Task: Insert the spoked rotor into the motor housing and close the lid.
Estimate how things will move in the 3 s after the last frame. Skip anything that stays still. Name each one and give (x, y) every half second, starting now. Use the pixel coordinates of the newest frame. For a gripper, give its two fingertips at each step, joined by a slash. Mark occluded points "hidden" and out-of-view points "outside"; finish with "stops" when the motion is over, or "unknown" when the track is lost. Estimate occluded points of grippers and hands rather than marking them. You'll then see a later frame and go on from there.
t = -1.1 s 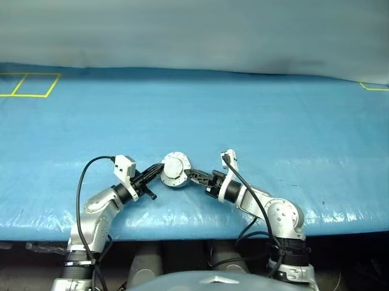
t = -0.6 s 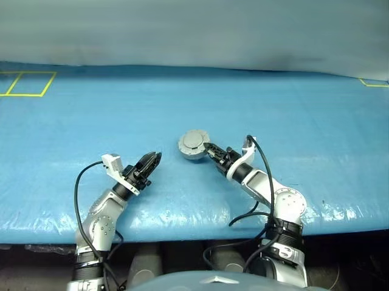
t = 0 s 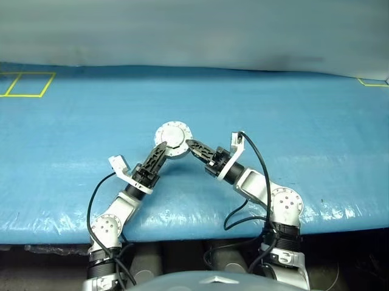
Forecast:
round silver motor housing: (174, 140) (163, 147) (159, 149) (107, 139) (85, 142) stops
left gripper: (166, 142)/(166, 150) (168, 137)/(167, 147) (161, 138)/(161, 149) (106, 127)/(108, 135) (78, 127)/(84, 136) (100, 108)/(122, 115) (149, 116)/(172, 129)
right gripper: (187, 148)/(186, 141) (181, 155)/(177, 148) (188, 146)/(185, 139) (195, 145)/(193, 137) (197, 144)/(195, 137) (206, 138)/(216, 133) (216, 139)/(231, 133)

